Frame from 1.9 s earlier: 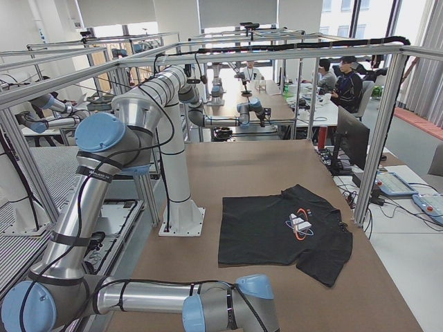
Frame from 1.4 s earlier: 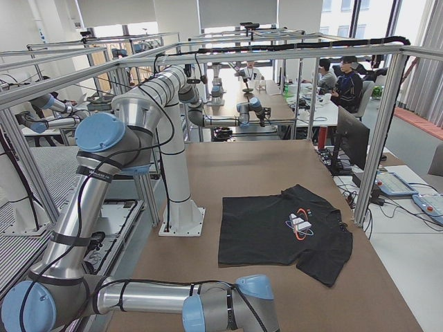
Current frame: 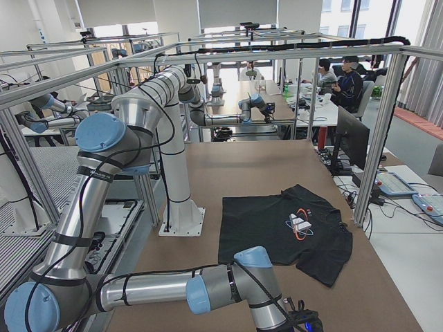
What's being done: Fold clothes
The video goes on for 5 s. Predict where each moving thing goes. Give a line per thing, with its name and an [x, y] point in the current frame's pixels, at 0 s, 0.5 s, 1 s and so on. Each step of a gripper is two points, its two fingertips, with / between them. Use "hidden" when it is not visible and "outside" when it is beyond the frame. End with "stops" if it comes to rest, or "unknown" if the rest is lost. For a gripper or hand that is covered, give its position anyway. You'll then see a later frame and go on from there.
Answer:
left gripper: [269, 123]/[271, 122] [274, 124]/[276, 124] [280, 129]/[283, 128] [289, 143]/[292, 142] [295, 161]/[297, 160] [299, 176]/[302, 175] [297, 181]/[301, 181] [296, 185]/[300, 185] [297, 184]/[299, 184] [301, 183]/[303, 183] [304, 183]/[306, 182]

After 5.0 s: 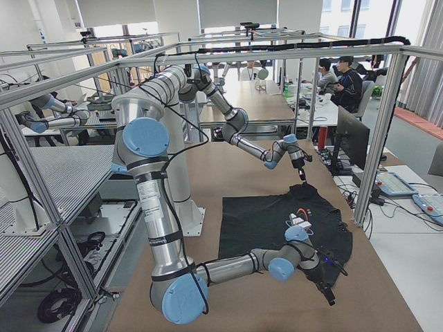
left gripper: [304, 183]/[306, 182] [304, 191]/[307, 190] [305, 199]/[307, 198] [306, 202]/[308, 201] [308, 203]/[310, 202] [309, 203]/[311, 202] [308, 203]/[310, 202] [308, 203]/[310, 202] [308, 201]/[310, 201] [308, 199]/[311, 198] [309, 197]/[311, 196]
right gripper: [330, 306]/[335, 303] [330, 306]/[334, 303] [329, 306]/[334, 303] [329, 305]/[334, 302] [330, 304]/[335, 301] [329, 299]/[334, 297] [328, 293]/[332, 291] [327, 287]/[331, 285] [324, 270]/[328, 268] [322, 247]/[325, 245] [318, 228]/[321, 227]

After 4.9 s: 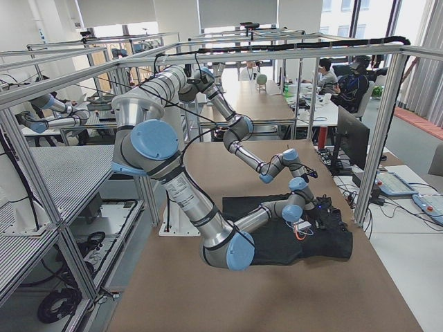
left gripper: [309, 197]/[311, 196] [309, 197]/[311, 196] [306, 197]/[308, 196] [299, 195]/[301, 194] [291, 193]/[294, 192] [268, 192]/[271, 190] [239, 190]/[242, 189] [230, 194]/[233, 194] [222, 199]/[226, 198] stops
right gripper: [320, 229]/[323, 228] [314, 227]/[316, 225] [306, 227]/[309, 226] [296, 232]/[300, 230] [286, 237]/[290, 235] [261, 245]/[266, 243] [231, 255]/[236, 253] [223, 259]/[227, 257] [216, 263]/[220, 260] stops

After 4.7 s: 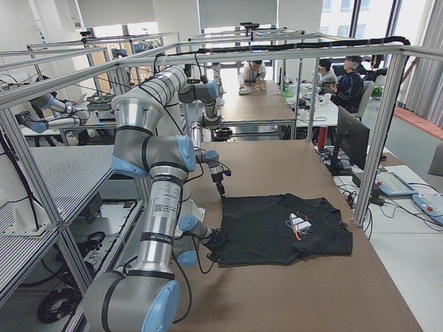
black printed T-shirt: [283, 229] [283, 229] [283, 229] [283, 229] [283, 229] [283, 229] [284, 229] [285, 228] [287, 226] [285, 225] [264, 222]
left gripper: [223, 199]/[225, 198] [223, 197]/[225, 196] [223, 196]/[225, 195] [223, 194]/[225, 194] [223, 194]/[225, 194] [223, 194]/[225, 194] [224, 192]/[226, 191] [230, 183]/[232, 182] [235, 174]/[237, 173] [237, 166]/[239, 165] [224, 162]/[226, 162]
right gripper: [217, 263]/[220, 261] [217, 264]/[220, 262] [217, 266]/[219, 264] [217, 267]/[219, 265] [216, 267]/[219, 265] [216, 266]/[218, 265] [218, 263]/[220, 261] [227, 252]/[229, 251] [235, 241]/[237, 240] [240, 232]/[242, 231] [227, 229]/[229, 228]

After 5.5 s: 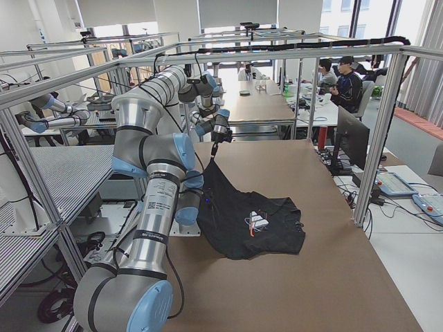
black printed T-shirt: [244, 220] [253, 222] [262, 224] [266, 224] [269, 224] stops
left gripper: [211, 158]/[213, 158] [232, 162]/[234, 162] [253, 165]/[255, 165] [267, 171]/[269, 170] [280, 177]/[282, 176] [288, 180]/[290, 179] [283, 174]/[286, 173] [273, 175]/[276, 175] [259, 182]/[263, 182] [251, 186]/[255, 186] [253, 186]/[256, 186]
right gripper: [214, 227]/[216, 225] [230, 229]/[232, 228] [247, 231]/[249, 230] [261, 237]/[263, 235] [275, 242]/[277, 241] [284, 247]/[287, 245] [281, 245]/[285, 244] [279, 245]/[284, 244] stops

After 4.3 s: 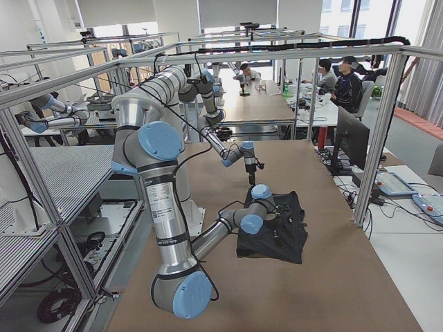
black printed T-shirt: [272, 225] [272, 225] [272, 225] [272, 225] [283, 221] [296, 216] [299, 216] stops
left gripper: [251, 186]/[255, 186] [252, 186]/[256, 186] [254, 187]/[257, 186] [255, 187]/[257, 186] [281, 186]/[283, 185] [309, 186]/[311, 185] [318, 181]/[320, 180] [319, 176]/[322, 175] [320, 171]/[323, 169] [318, 171]/[321, 169] [316, 171]/[320, 169]
right gripper: [276, 246]/[281, 245] [276, 246]/[281, 245] [276, 247]/[281, 245] [276, 247]/[280, 246] [276, 247]/[281, 246] [277, 248]/[282, 246] [279, 247]/[284, 246] [283, 247]/[287, 245] [285, 246]/[289, 244] [276, 245]/[279, 243] [268, 244]/[271, 242]

